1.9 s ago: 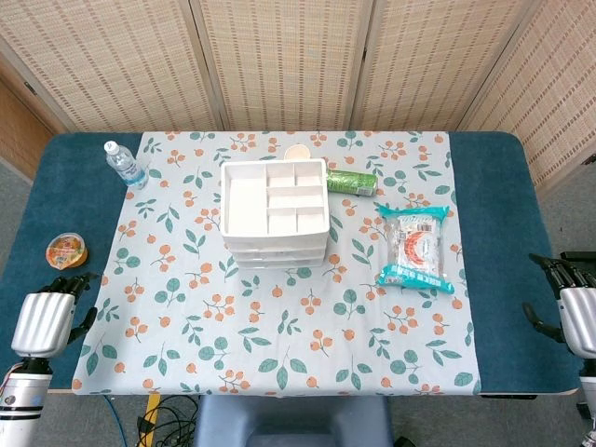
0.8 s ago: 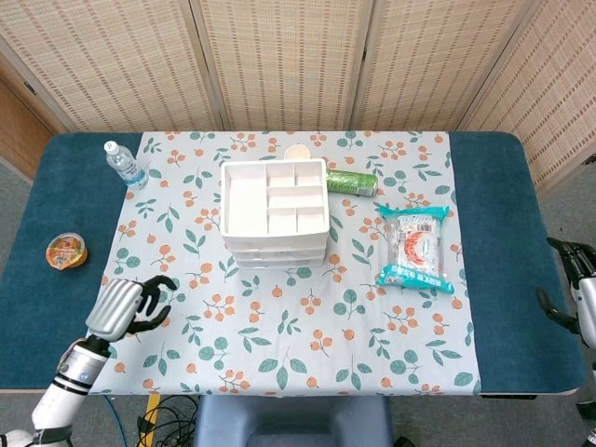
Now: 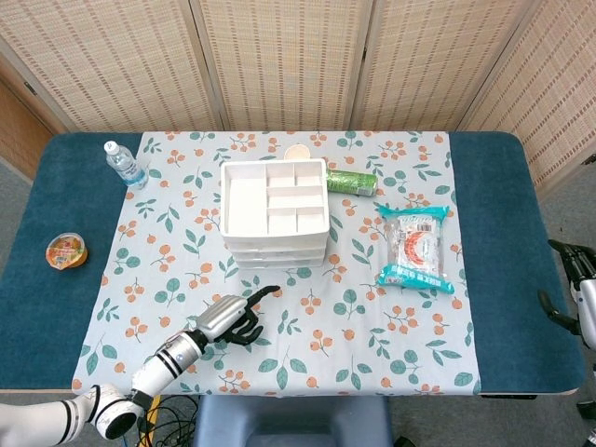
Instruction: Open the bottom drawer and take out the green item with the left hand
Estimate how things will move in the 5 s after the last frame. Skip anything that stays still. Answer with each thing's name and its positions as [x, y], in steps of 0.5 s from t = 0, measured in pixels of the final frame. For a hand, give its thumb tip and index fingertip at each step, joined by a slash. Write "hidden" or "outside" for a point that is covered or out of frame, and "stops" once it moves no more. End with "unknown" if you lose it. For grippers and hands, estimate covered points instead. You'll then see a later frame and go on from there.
left robot hand: [262, 327]/[279, 288] [281, 317]/[294, 277] [283, 302]/[290, 262] [285, 299]/[290, 259] [289, 297]/[294, 259] [289, 294]/[295, 259] [289, 294]/[295, 259] [288, 294]/[292, 257] [290, 294]/[293, 256] [291, 293]/[294, 258] [290, 295]/[296, 262]
right robot hand: [540, 291]/[548, 241] [545, 292]/[553, 242] [548, 292]/[558, 242] [553, 294]/[563, 244] [559, 296]/[569, 245] [563, 296]/[575, 246] stops

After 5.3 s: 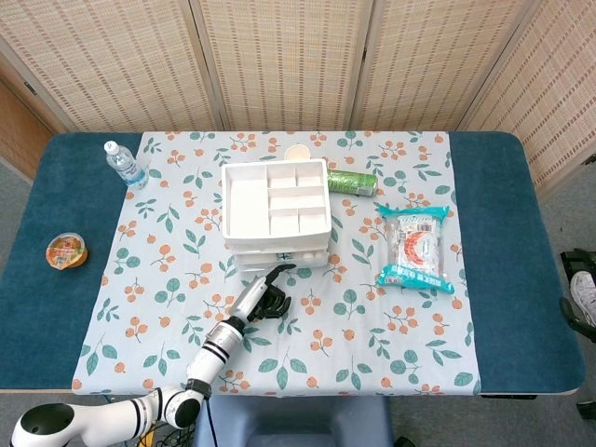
clear plastic drawer: [280, 246] [280, 251] [281, 257] [282, 261] [282, 264] [282, 264] [282, 264] [282, 264] [282, 265] [282, 270] [282, 277]
small green packet: [284, 252] [283, 256] [284, 261] [284, 266] [285, 269] [285, 269] [285, 269] [285, 269] [285, 270] [284, 276] [285, 283]
small white ball: [307, 257] [308, 263] [309, 269] [310, 273] [310, 276] [310, 276] [310, 276] [310, 276] [310, 277] [310, 284] [310, 291]
round white cap: hidden [249, 256] [249, 259] [250, 264] [250, 267] [250, 267] [250, 267] [250, 267] [250, 268] [249, 274] [250, 280]
left robot hand: [290, 298]/[296, 266] [288, 303]/[296, 272] [288, 309]/[296, 278] [288, 315]/[298, 284] [289, 320]/[299, 289] [289, 325]/[301, 293] [285, 326]/[302, 291] [280, 313]/[295, 275] [283, 311]/[298, 280] [282, 314]/[298, 289] [282, 322]/[298, 298]

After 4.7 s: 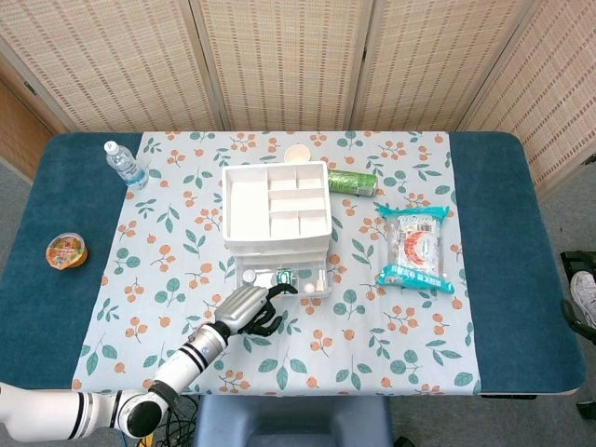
small green packet: [284, 279] [286, 286] [285, 290] [285, 292] [285, 292] [285, 292] [285, 292] [285, 292] [285, 292] [285, 292] hidden
small white ball: [309, 288] [311, 294] [311, 299] stops
round white cap: [249, 277] [250, 283] [250, 286] [250, 288] [250, 289] [250, 289] [250, 289] hidden hidden hidden hidden
left robot hand: [281, 317]/[297, 292] [283, 326]/[299, 301] [282, 330]/[300, 306] [281, 332]/[299, 308] [279, 330]/[299, 293] [270, 317]/[289, 288] [258, 298]/[273, 283] [258, 307]/[281, 283] [269, 303]/[288, 285] [280, 301]/[298, 290] [284, 300]/[302, 291]

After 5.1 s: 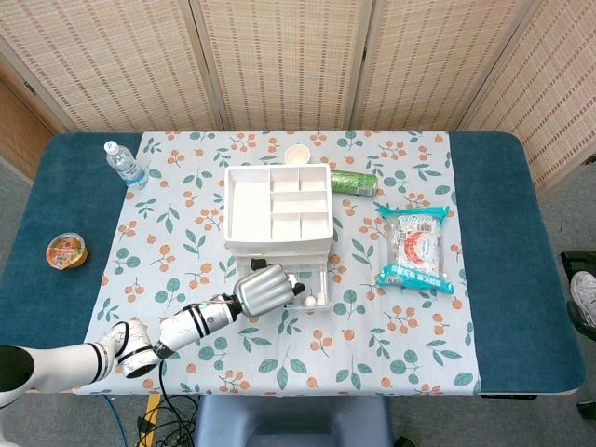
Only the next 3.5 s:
small green packet: hidden hidden hidden hidden hidden [249, 293] [209, 298] [208, 278]
left robot hand: [284, 300]/[302, 291] [283, 300]/[301, 293] [282, 299]/[299, 293] [281, 297]/[298, 291] [272, 295]/[288, 286] [244, 298]/[259, 284] [204, 304]/[218, 289] [188, 308]/[208, 278]

